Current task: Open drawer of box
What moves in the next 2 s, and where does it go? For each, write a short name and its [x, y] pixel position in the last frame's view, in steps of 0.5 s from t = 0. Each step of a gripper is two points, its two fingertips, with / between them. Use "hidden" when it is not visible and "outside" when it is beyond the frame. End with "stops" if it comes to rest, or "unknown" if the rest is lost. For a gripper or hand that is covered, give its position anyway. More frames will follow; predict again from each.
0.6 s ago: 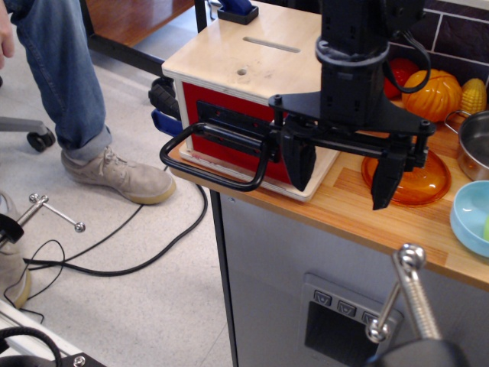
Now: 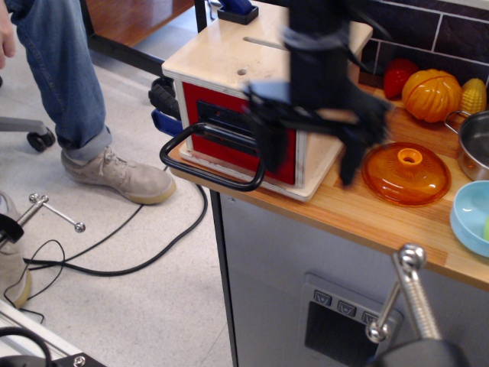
red-fronted wooden drawer with black handle: [238, 134] [238, 134] [238, 134] [230, 148] [222, 162]
black robot gripper: [271, 171]/[346, 185] [195, 130]/[254, 147] [181, 146]/[230, 169] [166, 180]/[218, 205] [151, 215]/[206, 240]

